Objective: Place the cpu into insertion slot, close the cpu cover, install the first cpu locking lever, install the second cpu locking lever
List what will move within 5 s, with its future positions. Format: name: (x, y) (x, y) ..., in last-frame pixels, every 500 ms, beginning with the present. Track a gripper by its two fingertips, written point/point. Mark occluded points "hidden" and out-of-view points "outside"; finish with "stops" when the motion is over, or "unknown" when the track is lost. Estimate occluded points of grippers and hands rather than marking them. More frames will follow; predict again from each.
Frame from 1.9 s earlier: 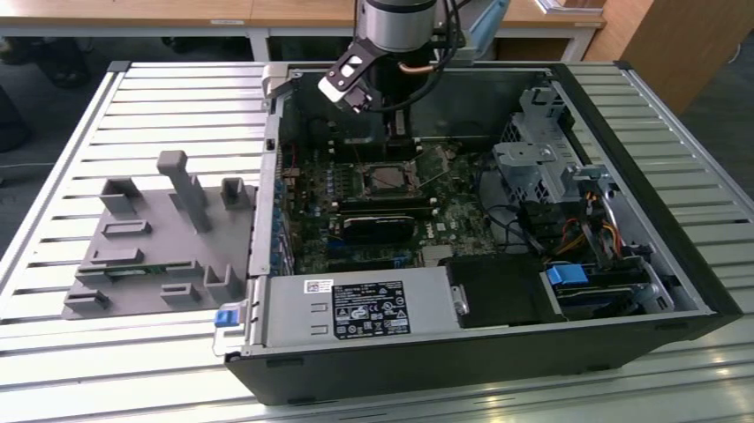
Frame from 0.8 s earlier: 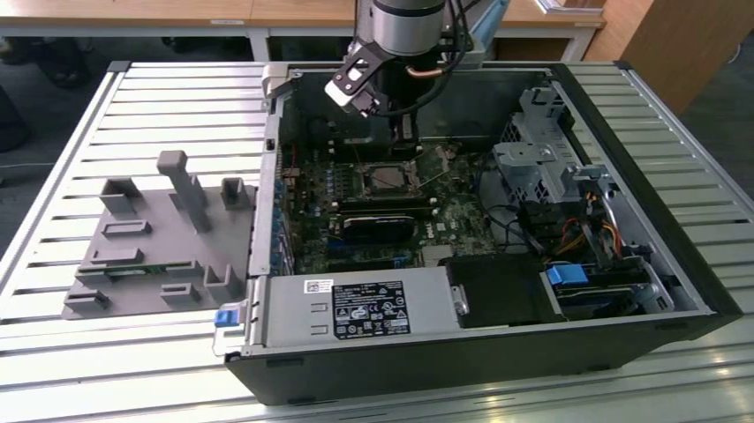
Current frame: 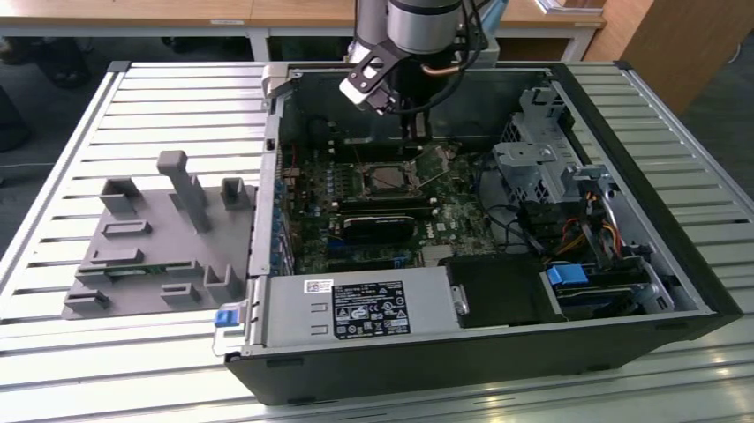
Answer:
gripper: (408, 163)/(408, 163) (413, 163)/(413, 163) (423, 162)/(423, 162) (431, 162)/(431, 162) (432, 162)/(432, 162) (435, 162)/(435, 162) (437, 160)/(437, 160) (439, 160)/(439, 159) stops

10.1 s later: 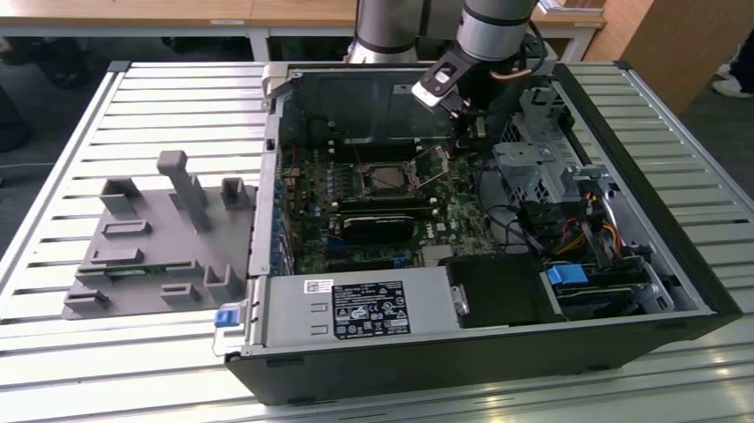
metal CPU socket cover: (431, 166) (431, 166) (430, 165) (429, 165) (428, 164) (426, 163) (423, 161) (419, 160) (417, 160) stops
gripper: (455, 162)/(455, 161) (455, 163)/(455, 163) (454, 163)/(453, 163) (450, 163)/(450, 163) (447, 163)/(446, 163) (443, 164)/(443, 163) (438, 164)/(438, 164) (432, 164)/(432, 164) (429, 165)/(429, 165) (426, 167)/(426, 167) (423, 168)/(422, 168)

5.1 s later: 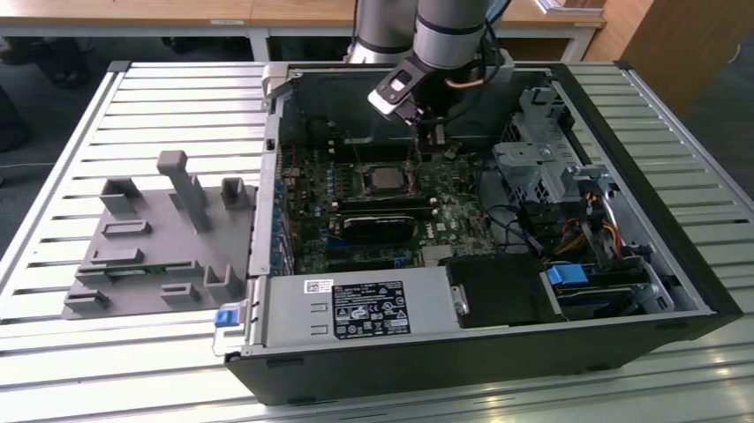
metal CPU socket cover: (411, 160) (405, 161) (396, 168) (388, 176) stops
gripper: (422, 168)/(422, 168) (418, 168)/(418, 168) (415, 169)/(415, 169) (411, 171)/(411, 170) (407, 171)/(407, 171) (402, 171)/(402, 171) (397, 172)/(397, 171) (394, 172)/(394, 171) stops

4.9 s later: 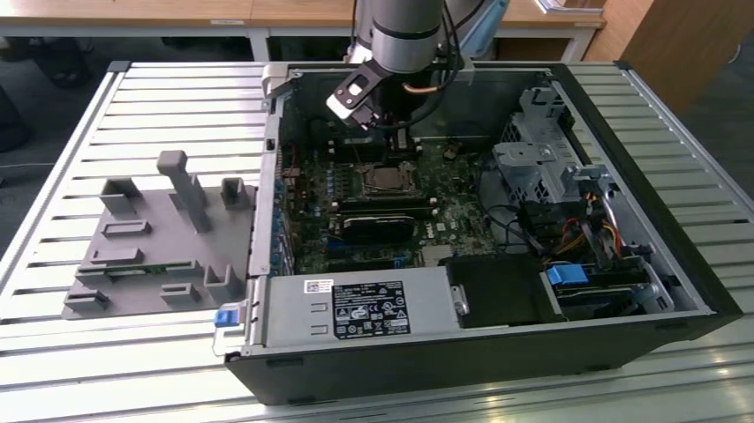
gripper: (391, 172)/(391, 172) (391, 172)/(391, 172) (391, 171)/(391, 171) (391, 167)/(391, 167) (392, 159)/(392, 159) (393, 153)/(393, 153) stops

